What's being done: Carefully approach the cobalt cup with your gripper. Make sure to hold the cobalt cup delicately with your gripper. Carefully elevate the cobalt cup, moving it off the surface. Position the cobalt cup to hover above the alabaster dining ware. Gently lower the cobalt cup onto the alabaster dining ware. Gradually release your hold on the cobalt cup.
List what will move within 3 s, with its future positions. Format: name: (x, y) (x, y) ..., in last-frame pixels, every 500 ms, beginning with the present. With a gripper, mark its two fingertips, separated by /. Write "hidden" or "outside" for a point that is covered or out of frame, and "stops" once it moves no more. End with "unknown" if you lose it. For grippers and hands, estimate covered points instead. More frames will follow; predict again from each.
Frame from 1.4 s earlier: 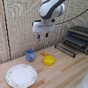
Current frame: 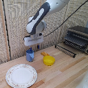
blue cup: (30, 56) (30, 56) (31, 55) (31, 52) (31, 47) (26, 48) (22, 57)
gripper: (38, 48)/(32, 50) (38, 53)/(31, 54) (36, 54)/(33, 55) (34, 52)/(34, 52) (35, 45)/(34, 45) (31, 44)/(31, 44) (26, 53)/(26, 53)

